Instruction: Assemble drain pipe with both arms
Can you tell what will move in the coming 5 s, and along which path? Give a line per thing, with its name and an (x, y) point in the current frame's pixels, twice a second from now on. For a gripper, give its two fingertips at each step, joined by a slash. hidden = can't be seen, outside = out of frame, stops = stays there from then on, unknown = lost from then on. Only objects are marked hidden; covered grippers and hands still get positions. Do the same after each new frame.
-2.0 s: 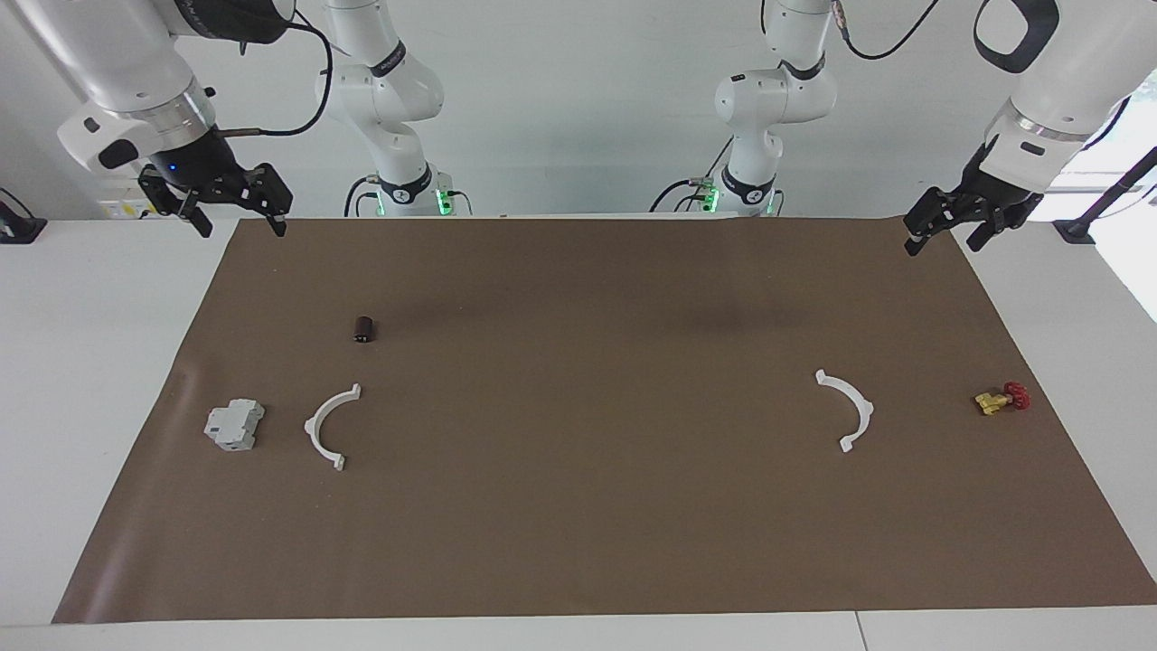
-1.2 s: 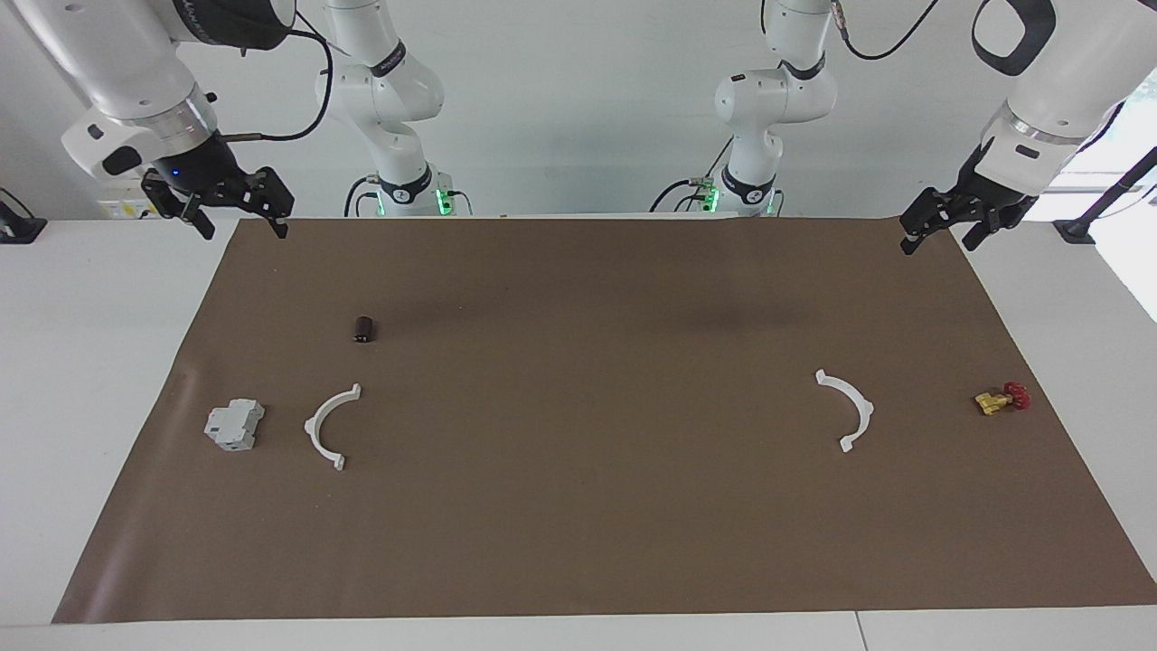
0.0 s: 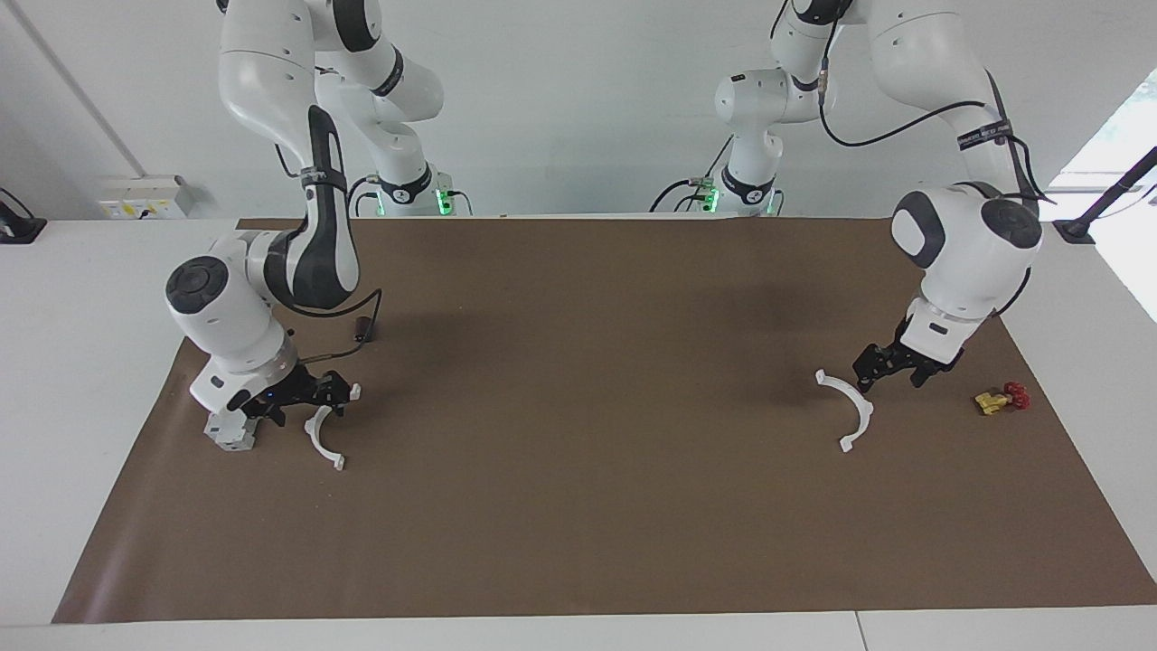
white half-ring pipe clamp: (329, 425) (329, 425) (329, 425) (329, 425) (329, 424) (345, 414) (510, 394) (582, 399) (573, 395) stops
white half-ring pipe clamp: (850, 409) (850, 409) (850, 409) (848, 409) (856, 407) (869, 399) (879, 385) (831, 387) (760, 386) (696, 397) (645, 408)
robot's left gripper: (867, 389)/(916, 383) (848, 407)/(895, 404) (848, 409)/(890, 407) (863, 411)/(873, 410) (871, 410)/(881, 410) (888, 398)/(898, 398) (897, 386)/(908, 385) (849, 389)/(860, 389) (771, 386)/(782, 384) (706, 399)/(717, 397) (646, 409)/(656, 407)
robot's right gripper: (283, 422)/(338, 413) (291, 427)/(333, 419) (296, 427)/(331, 421) (297, 427)/(326, 422) (301, 427)/(326, 422) (310, 424)/(322, 422) (483, 391)/(495, 391) (560, 397)/(571, 398) (552, 391)/(566, 392) (502, 387)/(554, 391) (322, 271)/(384, 278)

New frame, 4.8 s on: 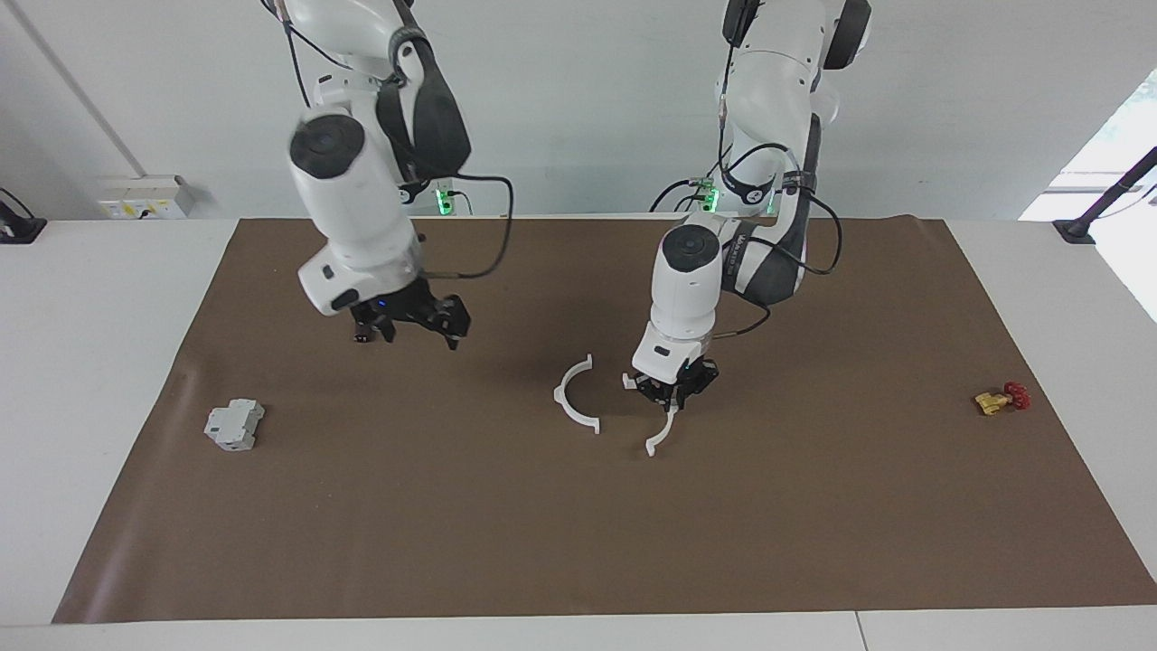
white half-ring pipe clamp: (654, 412) (632, 402) (615, 393) stops
robot's left gripper: (667, 410)/(677, 408) (635, 402)/(645, 400) (625, 393)/(635, 392) stops
robot's right gripper: (390, 334)/(448, 341) (276, 222)/(341, 227) (278, 230)/(341, 235) (277, 232)/(340, 235) (263, 234)/(327, 238) (254, 236)/(318, 239) (245, 238)/(309, 243) (238, 237)/(302, 242) stops

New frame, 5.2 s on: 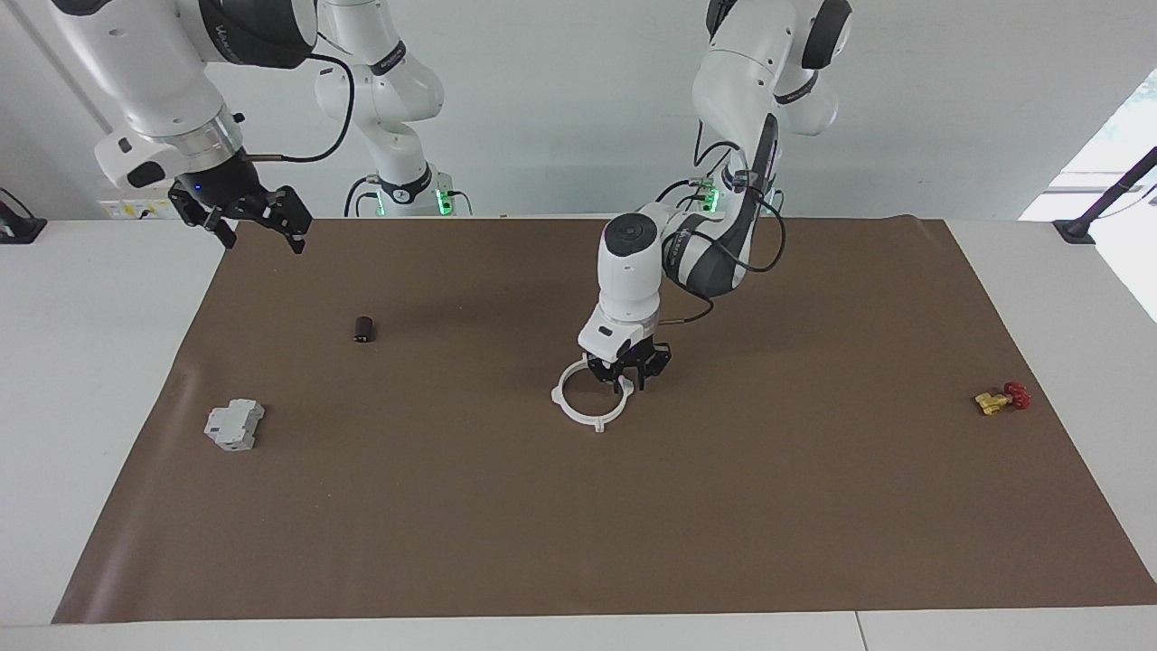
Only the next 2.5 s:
robot's left gripper: (617, 391)/(638, 388) (659, 385)/(709, 373) (772, 381)/(821, 366) (858, 322)/(908, 312) (907, 258)/(963, 252) (909, 247)/(965, 241)

